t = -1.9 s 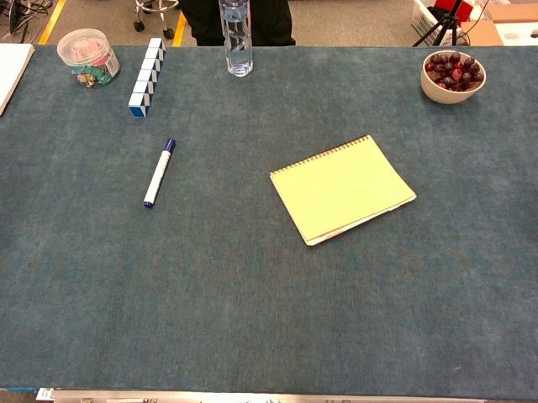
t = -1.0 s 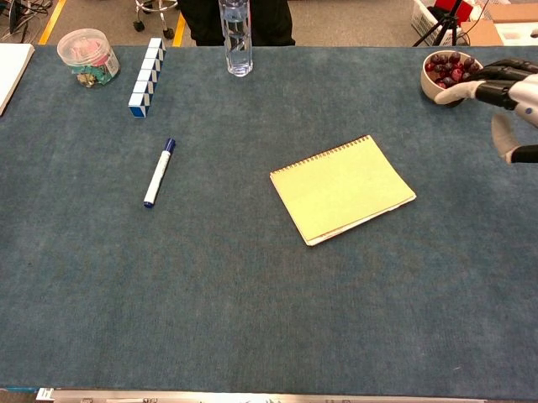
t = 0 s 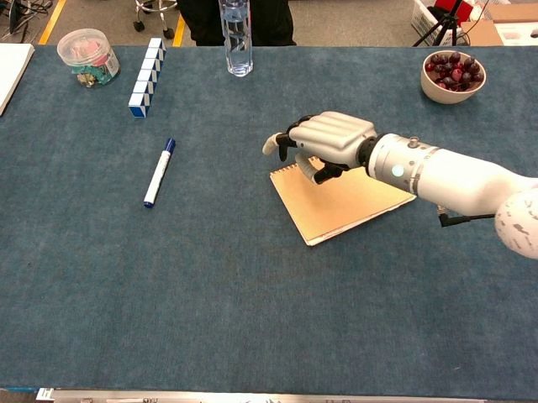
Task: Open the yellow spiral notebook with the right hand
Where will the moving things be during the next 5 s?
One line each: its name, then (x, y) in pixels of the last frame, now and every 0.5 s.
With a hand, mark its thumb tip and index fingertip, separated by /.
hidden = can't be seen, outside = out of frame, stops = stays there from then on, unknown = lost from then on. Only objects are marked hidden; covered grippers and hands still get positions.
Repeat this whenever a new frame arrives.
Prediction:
yellow spiral notebook: (341, 188) (341, 188) (344, 191) (365, 199) (371, 201) (372, 201) (372, 201) (365, 201) (346, 199) (332, 199) (328, 199)
right robot hand: (298, 156)/(266, 152) (287, 162)/(259, 158) (288, 173)/(259, 170) (316, 192)/(283, 190) (379, 201)/(331, 156) (436, 194)/(386, 135) (449, 194)/(401, 139) (430, 191)/(380, 140) (402, 177)/(353, 127) (388, 179)/(339, 131) (385, 203)/(342, 166)

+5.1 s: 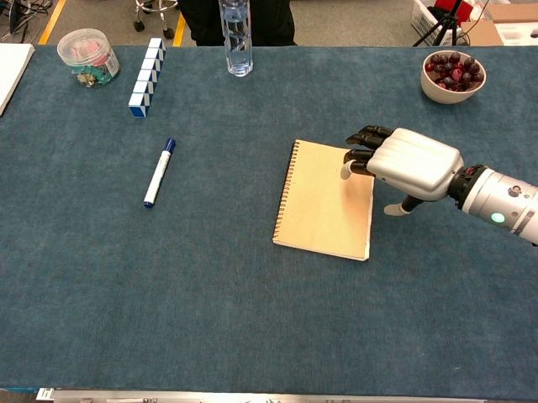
yellow spiral notebook: (328, 199) (328, 199) (318, 195) (310, 191) (308, 191) (354, 186) (402, 179) (417, 177) (419, 183) (398, 186) (375, 190)
right robot hand: (385, 210)/(344, 176) (376, 217)/(341, 191) (361, 210)/(334, 188) (353, 201)/(334, 191) (347, 189)/(342, 186) (391, 165)/(385, 163) (439, 149)/(432, 149) (448, 143)/(441, 144) (405, 147)/(399, 150) (336, 166)/(329, 171) (299, 185)/(282, 183)

